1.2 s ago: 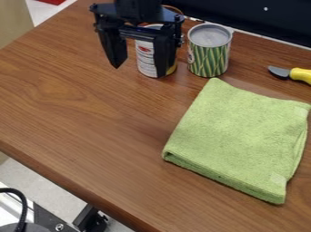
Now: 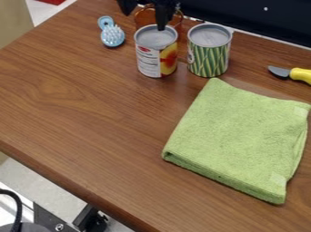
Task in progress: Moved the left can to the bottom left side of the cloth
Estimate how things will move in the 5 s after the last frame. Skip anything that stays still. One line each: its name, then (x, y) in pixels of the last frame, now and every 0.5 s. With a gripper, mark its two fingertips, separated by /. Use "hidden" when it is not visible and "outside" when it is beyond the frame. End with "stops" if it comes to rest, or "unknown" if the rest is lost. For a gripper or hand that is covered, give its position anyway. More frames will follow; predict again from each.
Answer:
peach can: (156, 51) (156, 51) (156, 51) (156, 51) (152, 53) (145, 62) (134, 74) (120, 85) (104, 96) (89, 108) (84, 115)
black robot gripper: (127, 15)/(161, 31) (134, 15)/(167, 28) (141, 15)/(173, 25) (146, 18)/(178, 26) (144, 29)/(177, 38) (139, 41)/(171, 52) (132, 54)/(162, 68) (121, 65)/(149, 81) (108, 76)/(133, 93) (95, 86)/(119, 105) (89, 89)/(116, 108)

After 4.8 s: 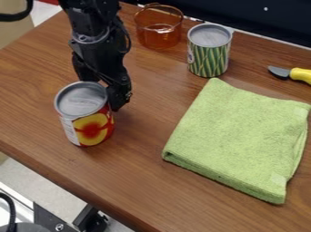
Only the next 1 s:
peach can: (85, 114) (83, 117) (82, 120)
black robot gripper: (89, 90)/(115, 111) (88, 86)/(118, 105) (86, 83)/(122, 98)

